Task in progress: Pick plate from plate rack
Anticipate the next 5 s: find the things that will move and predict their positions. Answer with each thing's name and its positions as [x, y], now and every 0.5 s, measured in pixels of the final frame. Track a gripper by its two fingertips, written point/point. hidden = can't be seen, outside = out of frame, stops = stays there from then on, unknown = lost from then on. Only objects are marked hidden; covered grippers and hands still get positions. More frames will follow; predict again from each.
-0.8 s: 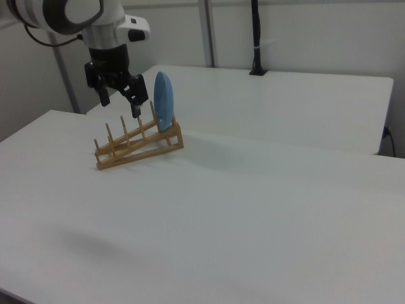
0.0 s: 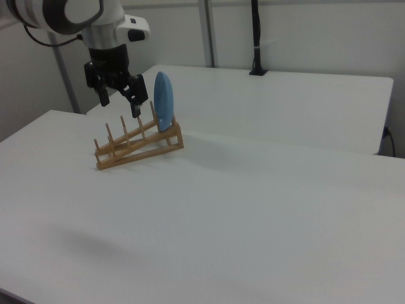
blue plate: [164, 101] [164, 101] [164, 101] [164, 101] [164, 101] [163, 94] [161, 71] [154, 63] [132, 97] [135, 139] [144, 183]
gripper: [135, 115]/[107, 105] [153, 112]/[120, 108] [171, 87]/[146, 80] [167, 88]/[146, 81] [172, 93]/[154, 88] [171, 94]/[163, 92] [168, 86]/[166, 86] [167, 60]/[165, 60] [151, 86]/[149, 85] [142, 147]/[140, 146] [168, 190]/[166, 189]

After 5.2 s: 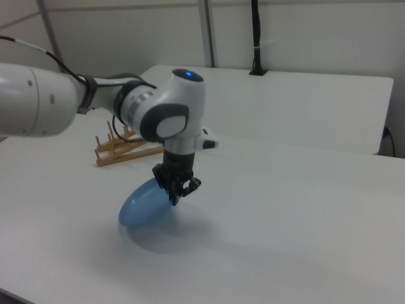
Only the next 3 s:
blue plate: [148, 201] [152, 211] stops
gripper: [174, 202]/[172, 201] [184, 215]/[173, 210] [196, 174]/[171, 160] [155, 127]/[132, 112] [146, 111]/[121, 97] [159, 106]/[129, 101] [148, 108]/[121, 103]

